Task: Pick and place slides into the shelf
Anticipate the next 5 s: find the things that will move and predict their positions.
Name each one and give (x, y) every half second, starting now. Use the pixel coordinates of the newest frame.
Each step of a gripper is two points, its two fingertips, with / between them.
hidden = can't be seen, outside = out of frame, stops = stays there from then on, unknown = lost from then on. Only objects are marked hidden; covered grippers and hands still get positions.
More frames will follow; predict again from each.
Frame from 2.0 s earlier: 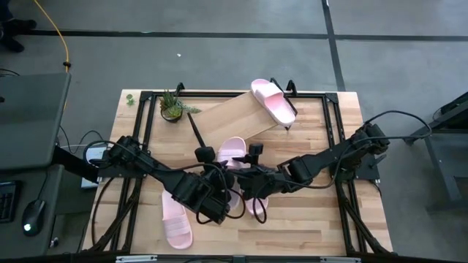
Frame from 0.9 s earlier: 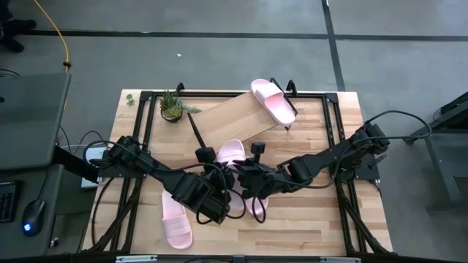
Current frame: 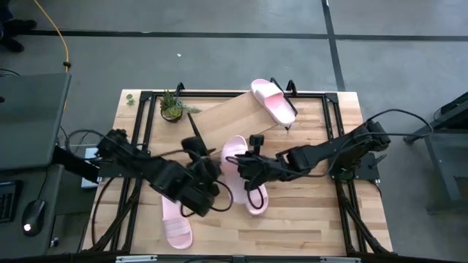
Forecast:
pink slide sandal: (235, 169) (245, 163) (256, 148) (268, 133) (264, 122) (260, 114) (254, 106) (250, 105) stops
robot's left gripper: (215, 150)/(219, 161) (198, 142)/(201, 154) (183, 127)/(187, 138) (168, 113)/(173, 125) (177, 129)/(179, 141) (182, 138)/(184, 150) stops
robot's right gripper: (235, 156)/(235, 156) (242, 149)/(242, 149) (252, 132)/(252, 132) (266, 118)/(266, 118) (260, 107)/(260, 107) (255, 100)/(255, 100) (252, 93)/(252, 93) (247, 91)/(247, 91) (249, 93)/(249, 93) (250, 90)/(250, 90) (247, 94)/(247, 94)

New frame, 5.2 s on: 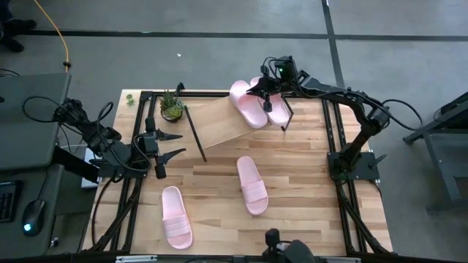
robot's left gripper: (183, 137)/(186, 148) (183, 137)/(186, 148) (183, 137)/(186, 148) (183, 137)/(186, 148) (183, 139)/(185, 150) (183, 141)/(185, 151) (187, 150)/(189, 160) (191, 158)/(192, 168) (195, 166)/(195, 176) (195, 172)/(194, 182) (196, 174)/(195, 184)
robot's right gripper: (247, 93)/(247, 93) (248, 96)/(248, 94) (248, 102)/(248, 96) (255, 105)/(254, 95) (252, 115)/(251, 106) (246, 133)/(245, 123) (244, 152)/(243, 141) (248, 167)/(248, 157) (252, 180)/(252, 169) (253, 192)/(254, 181) (254, 200)/(255, 190)

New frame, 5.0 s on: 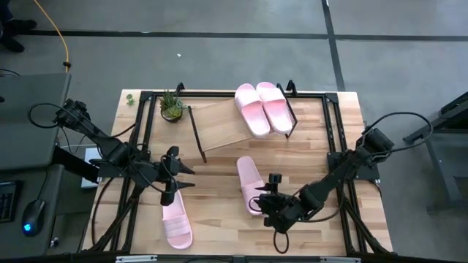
robot's right gripper: (254, 200)/(255, 189) (254, 210)/(255, 199) (252, 214)/(252, 203) (256, 212)/(256, 202) (257, 207)/(257, 198) (258, 203)/(259, 195) (257, 200)/(259, 192) (256, 198)/(258, 189) (256, 196)/(258, 187) (256, 194)/(257, 189) (257, 193)/(257, 192)

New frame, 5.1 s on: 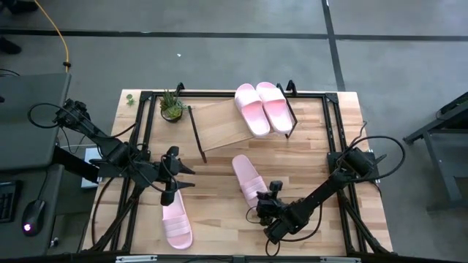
pink slide sandal: (251, 183) (251, 183) (248, 184) (249, 185) (248, 186) (247, 181) (245, 173) (244, 149) (241, 127) (238, 123) (232, 123)
robot's left gripper: (196, 174)/(195, 184) (196, 174)/(195, 184) (196, 174)/(195, 184) (196, 174)/(195, 184) (196, 174)/(195, 184) (196, 174)/(195, 184) (196, 173)/(195, 183) (196, 172)/(196, 182) (196, 166)/(196, 177) (191, 159)/(190, 170) (191, 159)/(190, 170)
robot's right gripper: (257, 193)/(257, 193) (256, 193)/(256, 193) (255, 193)/(255, 193) (256, 189)/(256, 189) (256, 187)/(256, 187) (256, 184)/(256, 184) (258, 175)/(258, 175) (253, 154)/(253, 154) (251, 131)/(251, 131) (244, 126)/(244, 126) (235, 127)/(235, 127)

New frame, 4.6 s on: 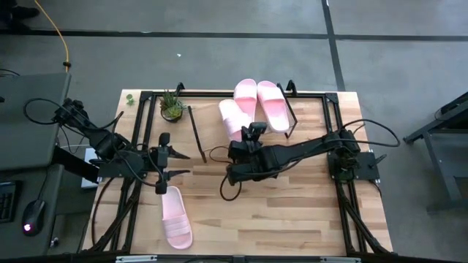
pink slide sandal: (237, 123) (230, 123) (229, 122) (233, 122) (234, 123) (233, 123) (233, 116) stops
robot's right gripper: (243, 127)/(243, 127) (233, 125)/(233, 125) (234, 122)/(234, 122) (241, 127)/(241, 127) (251, 126)/(251, 126) (243, 124)/(243, 124) (241, 113)/(241, 113) (237, 112)/(237, 112) (237, 112)/(237, 112) (241, 116)/(241, 116) (235, 126)/(235, 126)

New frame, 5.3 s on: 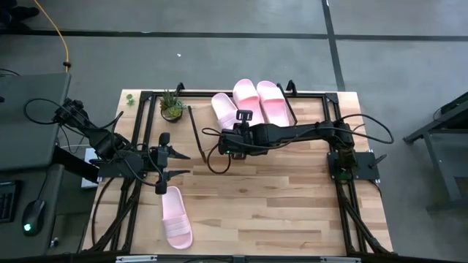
robot's left gripper: (191, 160)/(190, 170) (191, 160)/(190, 170) (191, 160)/(190, 170) (191, 160)/(190, 170) (191, 160)/(190, 170) (191, 160)/(190, 170) (189, 160)/(188, 171) (185, 167)/(184, 178) (177, 183)/(174, 192) (182, 202)/(179, 211) (174, 212)/(171, 221)
robot's right gripper: (234, 129)/(235, 127) (231, 133)/(232, 125) (234, 131)/(235, 123) (238, 127)/(240, 119) (240, 129)/(241, 121) (238, 133)/(239, 125) (237, 140)/(238, 132) (234, 151)/(234, 142) (227, 163)/(228, 154) (229, 177)/(228, 167) (230, 190)/(229, 181)

